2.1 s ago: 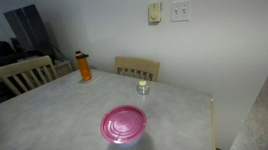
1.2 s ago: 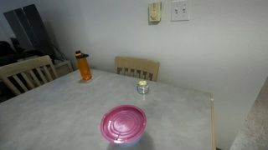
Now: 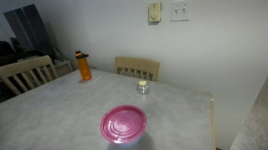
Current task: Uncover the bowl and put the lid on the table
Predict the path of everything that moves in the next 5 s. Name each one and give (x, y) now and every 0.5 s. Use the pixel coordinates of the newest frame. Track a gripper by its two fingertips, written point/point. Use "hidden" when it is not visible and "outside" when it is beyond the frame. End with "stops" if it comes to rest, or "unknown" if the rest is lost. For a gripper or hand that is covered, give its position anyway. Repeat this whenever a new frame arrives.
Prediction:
gripper: outside outside outside outside outside outside (7, 52)/(4, 48) (37, 63)/(29, 58) (58, 81)/(43, 73) (71, 92)/(53, 84) (74, 92)/(55, 85)

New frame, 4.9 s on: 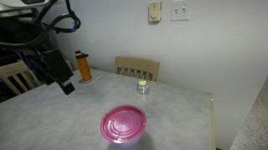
pink plastic lid: (123, 124) (123, 124) (123, 124) (123, 124) (123, 124) (125, 125) (131, 125) (131, 120) (125, 111) (114, 99) (104, 91)
blue bowl: (125, 129) (125, 129) (125, 129) (125, 129) (125, 129) (126, 129) (131, 129) stops
gripper: (71, 91)/(52, 83) (94, 101)/(74, 96) (105, 106)/(86, 102) (114, 117)/(96, 112) (117, 115)/(101, 112) (120, 120)/(107, 118) (119, 118)/(114, 117) (117, 113)/(115, 113) (111, 102)/(110, 102) (99, 91)/(97, 91) (92, 83)/(90, 83)

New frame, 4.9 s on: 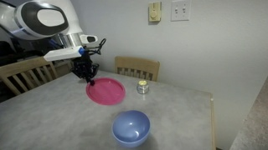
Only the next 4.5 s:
pink plastic lid: (106, 91) (98, 89) (94, 91) (91, 94) (88, 97) (88, 97) (92, 95) stops
gripper: (93, 84)/(91, 85) (88, 81)/(86, 81) (81, 81)/(80, 81) (82, 86)/(81, 86) (82, 90)/(81, 90) (82, 90)/(81, 90) (83, 90)/(81, 88) (86, 90)/(79, 85) (86, 84)/(76, 79) (85, 76)/(74, 74)

